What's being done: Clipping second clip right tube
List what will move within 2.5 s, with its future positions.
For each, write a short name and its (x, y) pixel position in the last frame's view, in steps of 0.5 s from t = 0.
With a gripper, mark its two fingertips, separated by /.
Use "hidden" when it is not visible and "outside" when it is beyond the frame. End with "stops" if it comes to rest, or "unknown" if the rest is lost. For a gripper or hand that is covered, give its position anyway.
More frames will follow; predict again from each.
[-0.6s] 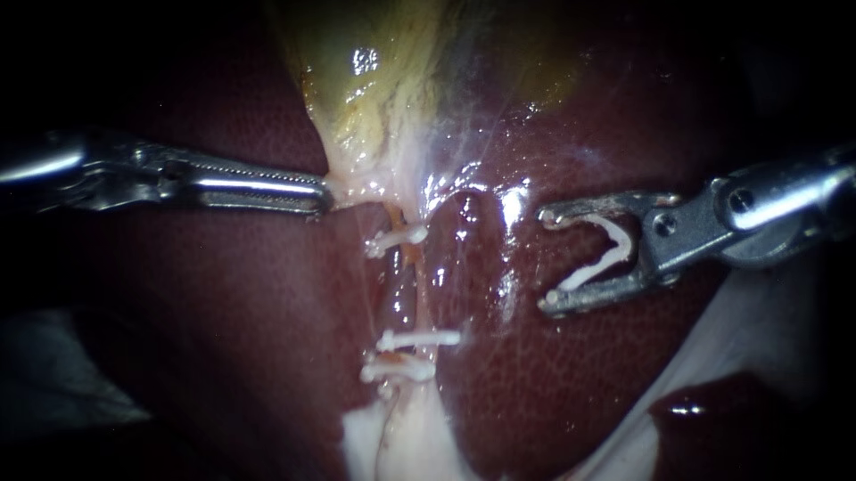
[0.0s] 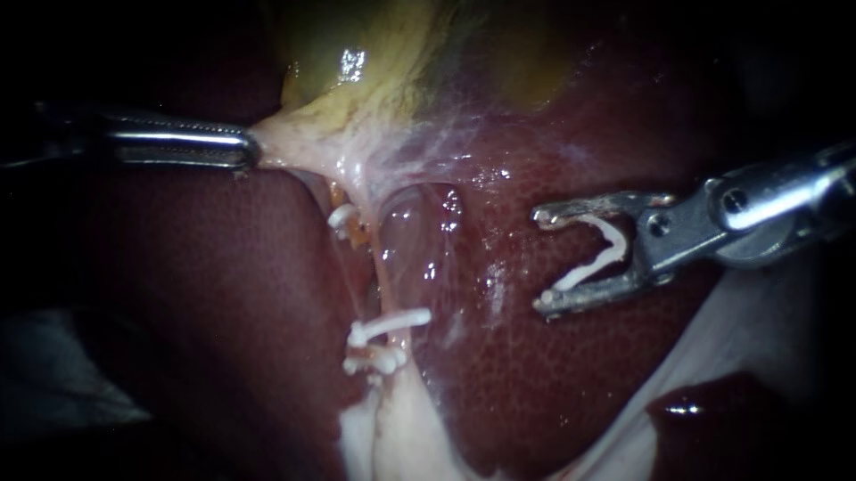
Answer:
white surgical clip: (591, 250) (500, 298) (428, 309) (393, 313) (384, 329) (380, 337)
right gripper: (534, 215)/(536, 306) (453, 274)/(451, 347) (380, 293)/(374, 347) (350, 294)/(346, 354) (335, 316)/(338, 366) (330, 337)/(334, 365)

